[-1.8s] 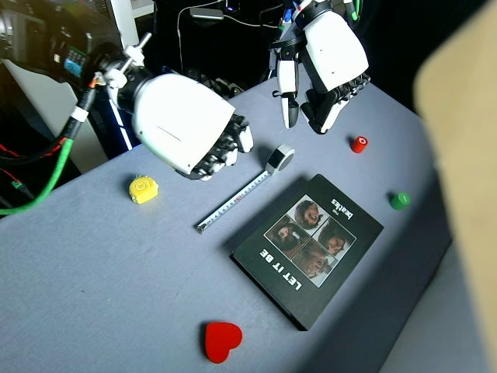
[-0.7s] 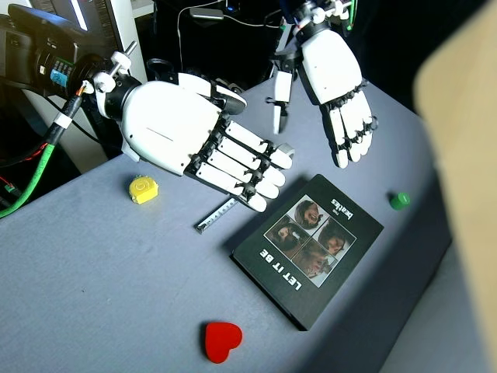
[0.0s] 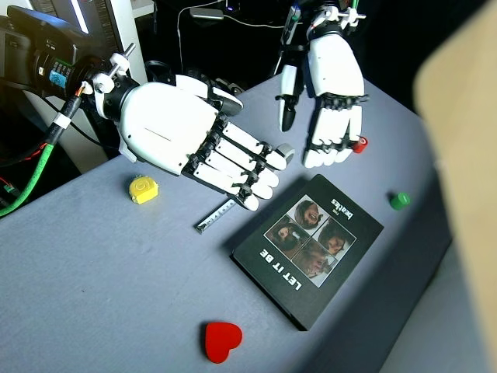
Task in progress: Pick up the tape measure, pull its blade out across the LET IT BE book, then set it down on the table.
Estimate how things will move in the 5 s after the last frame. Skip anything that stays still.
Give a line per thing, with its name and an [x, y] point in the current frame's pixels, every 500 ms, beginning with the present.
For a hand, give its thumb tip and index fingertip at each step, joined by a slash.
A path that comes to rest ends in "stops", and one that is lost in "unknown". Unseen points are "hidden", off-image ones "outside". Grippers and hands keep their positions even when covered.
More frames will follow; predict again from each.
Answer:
grey tape measure: [255, 183] [255, 183] [255, 183] [255, 183] [255, 183] [255, 183] [255, 183] [252, 181] [244, 173] [265, 170] [308, 180]
left robot hand: [240, 107]/[284, 166] [238, 110]/[283, 166] [237, 111]/[281, 166] [238, 110]/[283, 164] [239, 109]/[283, 164] [239, 108]/[284, 163] [239, 108]/[284, 163] [239, 108]/[284, 163] [240, 108]/[285, 162] [262, 103]/[318, 162] [292, 129]/[355, 183]
right robot hand: [284, 130]/[308, 166] [273, 131]/[289, 162] [270, 134]/[287, 164] [272, 138]/[286, 167] [274, 142]/[288, 170] [275, 146]/[289, 173] [273, 148]/[286, 174] [274, 151]/[285, 175] [273, 148]/[281, 170] [297, 144]/[308, 164] [337, 141]/[353, 166]

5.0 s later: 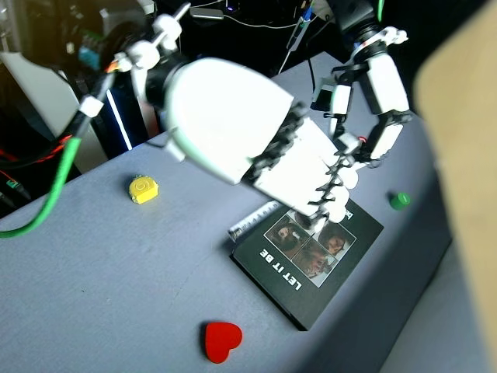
grey tape measure: [308, 180] [316, 180] [318, 178] [320, 178] [320, 177] [320, 177] [321, 177] [319, 176] [318, 176] [318, 178] [316, 181]
left robot hand: [292, 129]/[355, 183] [293, 160]/[345, 197] [289, 176]/[331, 200] [285, 194]/[322, 218] [284, 200]/[317, 218] [285, 204]/[314, 218] [287, 205]/[312, 215] [289, 201]/[306, 208] [287, 200]/[302, 207] [283, 206]/[298, 217] [278, 214]/[294, 228]

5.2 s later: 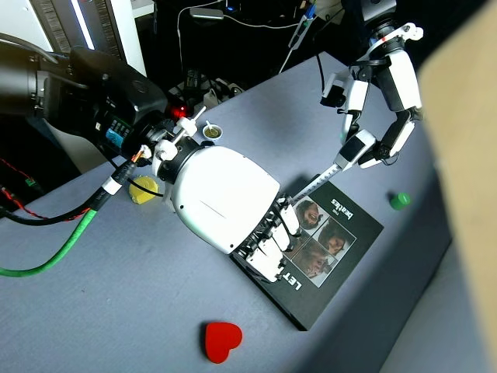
grey tape measure: [315, 182] [314, 183] [314, 183] [316, 184] [321, 185] [323, 185] [323, 186] [322, 186] [320, 185] [318, 188] [314, 194]
left robot hand: [276, 217]/[294, 232] [272, 222]/[290, 239] [273, 222]/[291, 238] [281, 216]/[300, 231] [287, 219]/[306, 234] [292, 222]/[312, 238] [294, 223]/[312, 239] [291, 221]/[309, 235] [285, 216]/[303, 230] [281, 222]/[299, 238] [275, 233]/[294, 251]

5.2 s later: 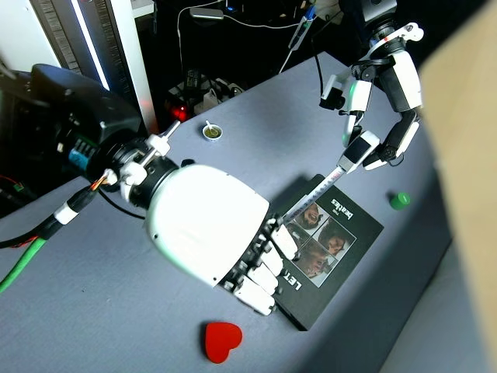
grey tape measure: [312, 197] [307, 207] [303, 214] [300, 221] [305, 217] [306, 214] [318, 216] [328, 218] [330, 218] [332, 216] [333, 214]
left robot hand: [272, 238]/[291, 256] [253, 270]/[275, 291] [234, 299]/[261, 323] [215, 328]/[247, 354] [221, 315]/[251, 340] [217, 301]/[267, 342] [249, 223]/[299, 302] [272, 147]/[327, 245] [272, 114]/[327, 201] [269, 112]/[319, 194] [267, 114]/[315, 195]
right robot hand: [347, 145]/[365, 167] [346, 145]/[365, 167] [346, 145]/[365, 167] [346, 145]/[365, 168] [351, 145]/[370, 167] [352, 145]/[371, 167] [358, 146]/[377, 168] [362, 147]/[382, 168] [362, 149]/[380, 170] stops

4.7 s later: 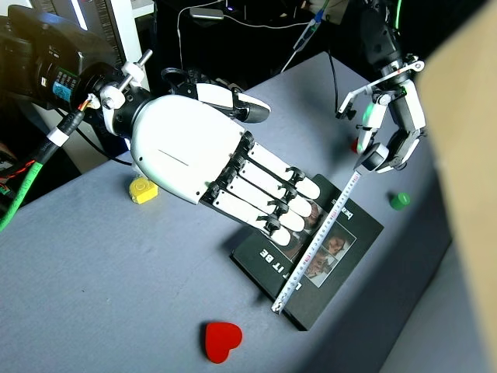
grey tape measure: [333, 216] [332, 213] [331, 211] [331, 210] [320, 208] [285, 192] [258, 180] [252, 180] [258, 186] [267, 191] [267, 191]
left robot hand: [268, 113]/[318, 194] [266, 115]/[314, 196] [237, 120]/[277, 194] [210, 128]/[252, 192] [204, 132]/[247, 192] [203, 132]/[247, 191] [203, 131]/[248, 189] [204, 130]/[248, 188] [204, 130]/[247, 188] [208, 129]/[250, 187] [210, 135]/[242, 183]
right robot hand: [361, 152]/[377, 170] [363, 152]/[379, 170] [361, 152]/[377, 170] [361, 152]/[377, 169] [354, 150]/[369, 170] [328, 136]/[341, 156] [305, 127]/[317, 147] [296, 130]/[308, 149] [299, 130]/[319, 153] [312, 121]/[352, 155] [305, 112]/[348, 145]

